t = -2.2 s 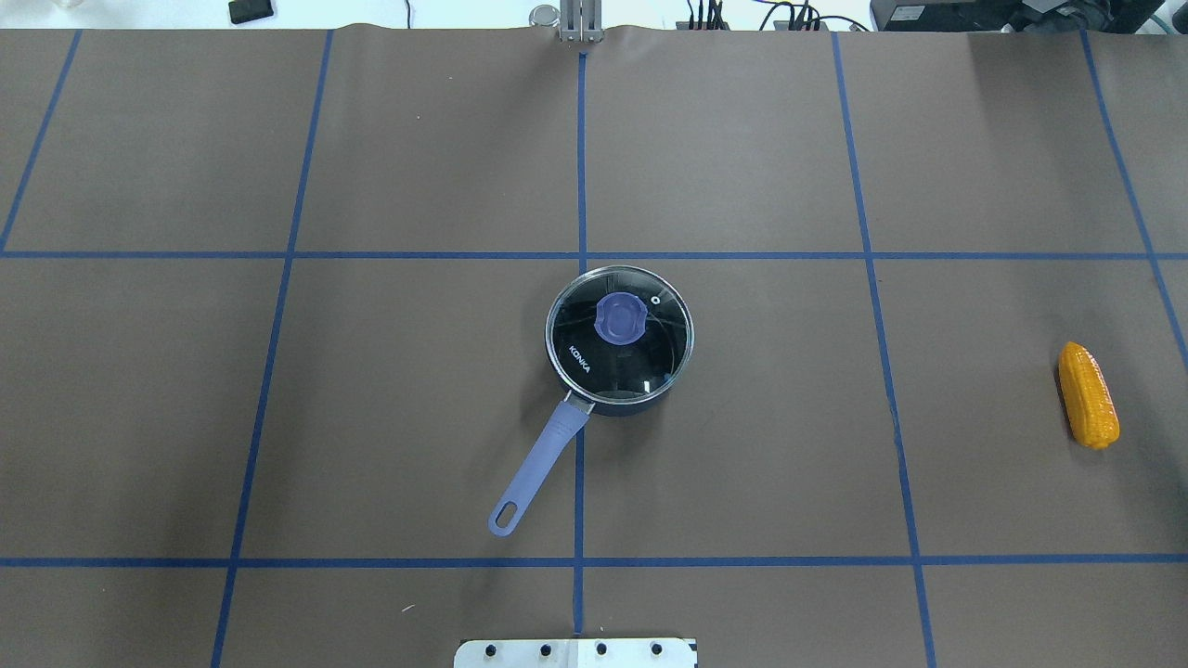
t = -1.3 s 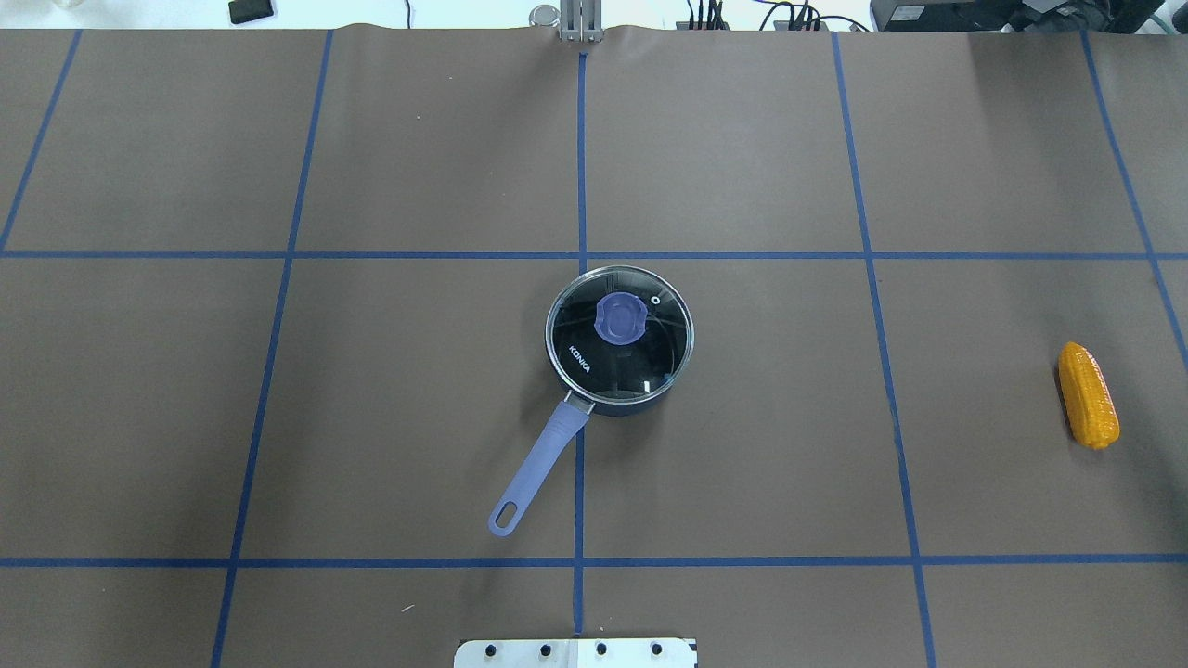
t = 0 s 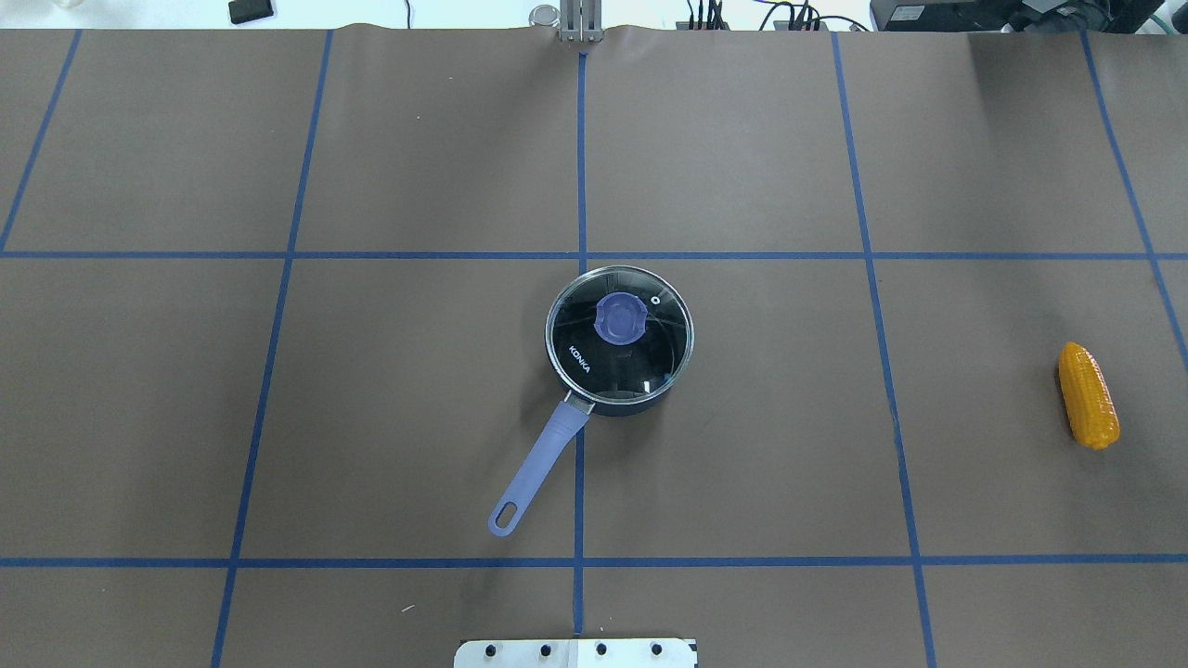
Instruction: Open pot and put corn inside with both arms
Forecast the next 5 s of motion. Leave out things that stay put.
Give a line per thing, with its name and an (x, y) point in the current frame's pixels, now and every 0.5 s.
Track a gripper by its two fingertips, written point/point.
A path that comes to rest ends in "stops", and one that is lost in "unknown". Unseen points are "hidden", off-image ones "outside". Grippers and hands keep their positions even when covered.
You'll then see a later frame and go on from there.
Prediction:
glass lid with blue knob: (620, 334) (620, 334) (620, 334) (620, 334) (620, 334) (620, 334) (620, 334) (620, 334) (621, 333) (623, 332) (589, 324)
robot's left gripper: outside (44, 122)/(124, 123) (258, 197)/(331, 205) (405, 247)/(482, 250) (545, 263)/(625, 263) (577, 282)/(655, 283) (583, 314)/(660, 317) (587, 319)/(663, 322) (593, 318)/(665, 321) (602, 320)/(650, 322) (599, 302)/(649, 303)

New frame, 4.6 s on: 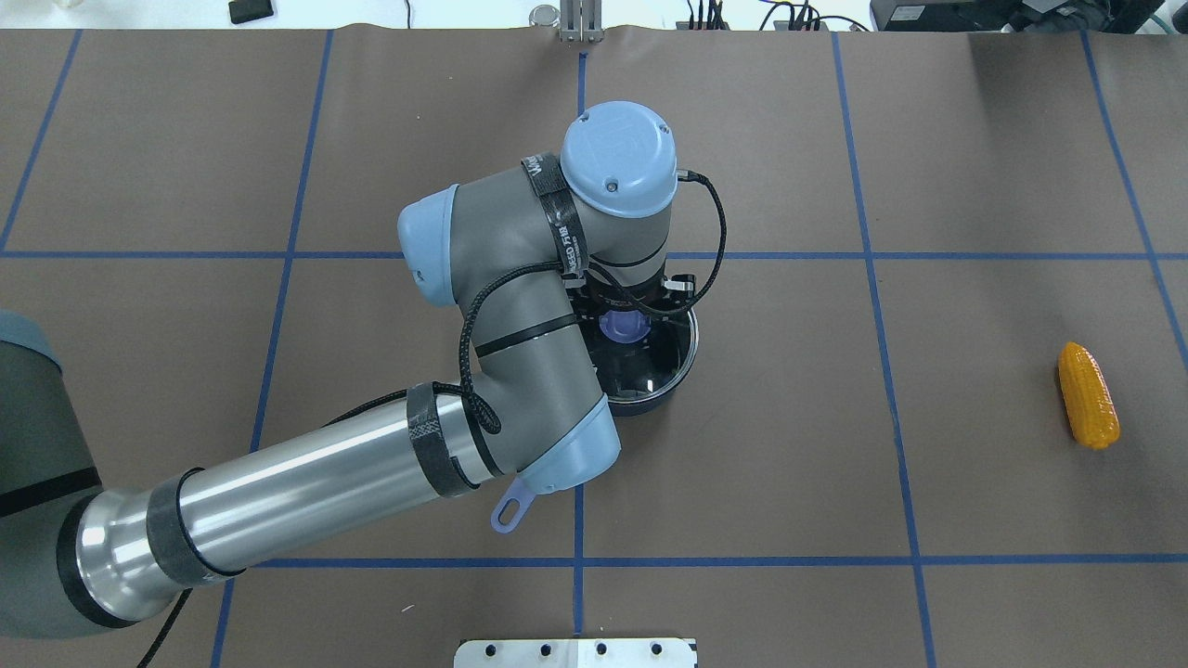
glass lid with blue knob: (624, 332) (582, 322) (499, 319) (346, 332) (221, 353) (144, 382) (123, 398) (125, 400) (130, 400) stops
robot's left gripper: (602, 319)/(650, 321) (596, 297)/(646, 298) (471, 300)/(523, 308) (324, 309)/(374, 322) (184, 327)/(230, 346) (110, 359)/(151, 381) (90, 376)/(128, 398) (95, 380)/(130, 400) (97, 378)/(134, 400) (87, 356)/(142, 387) outside/(47, 327)

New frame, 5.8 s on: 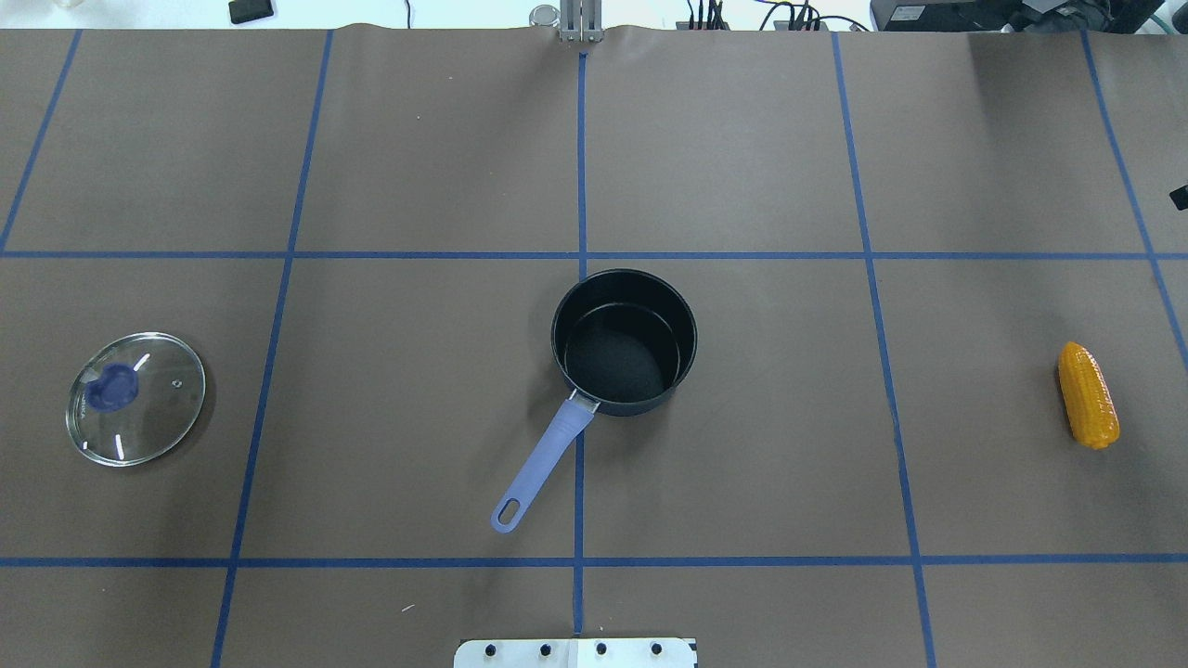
yellow corn cob: (1088, 395) (1088, 395) (1088, 395) (1088, 395) (1083, 393) (1055, 370) (969, 277) (843, 213) (723, 253) (648, 321) (611, 351)
robot's right gripper: (1172, 202)/outside (1109, 255)/(1174, 239) (1059, 352)/(1124, 340) (1062, 390)/(1128, 376) (1065, 396)/(1105, 387) (1032, 373)/(1057, 366) (948, 269)/(974, 265) (821, 205)/(850, 205) (670, 249)/(700, 252) (608, 319)/(638, 322) (607, 341)/(637, 343)

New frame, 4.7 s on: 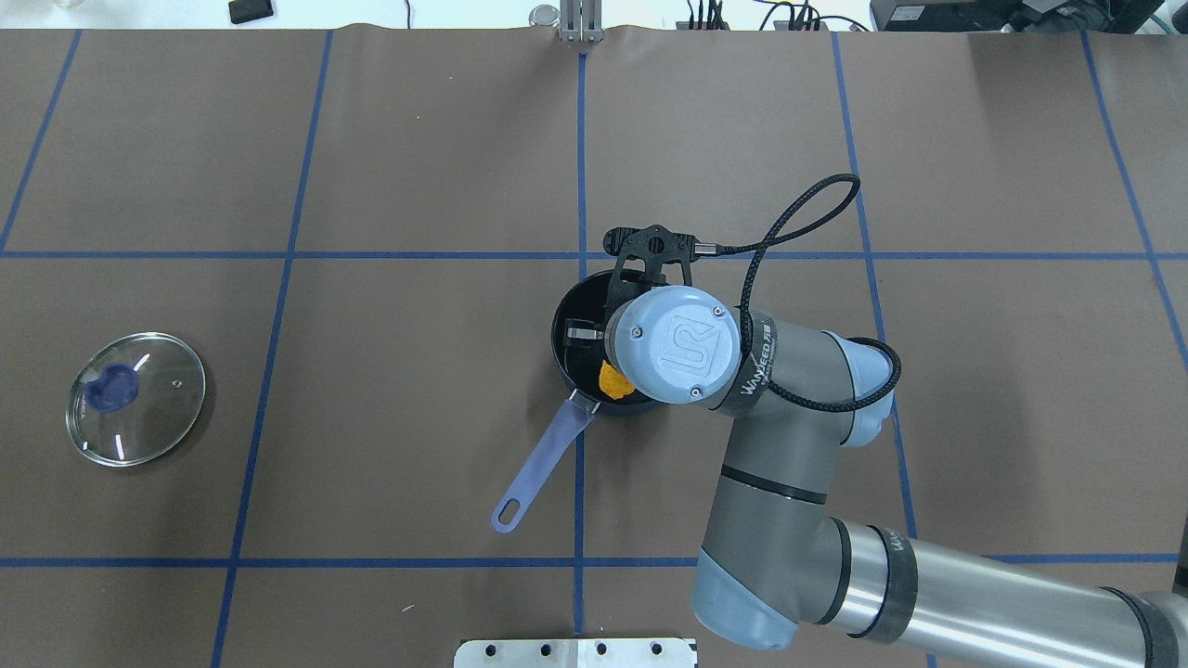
robot's right gripper: (604, 335)/(634, 338) (607, 341)/(636, 343) (594, 318)/(664, 323) (668, 221)/(742, 218) (850, 146)/(918, 130) (1071, 178)/(1135, 157) outside outside outside stops

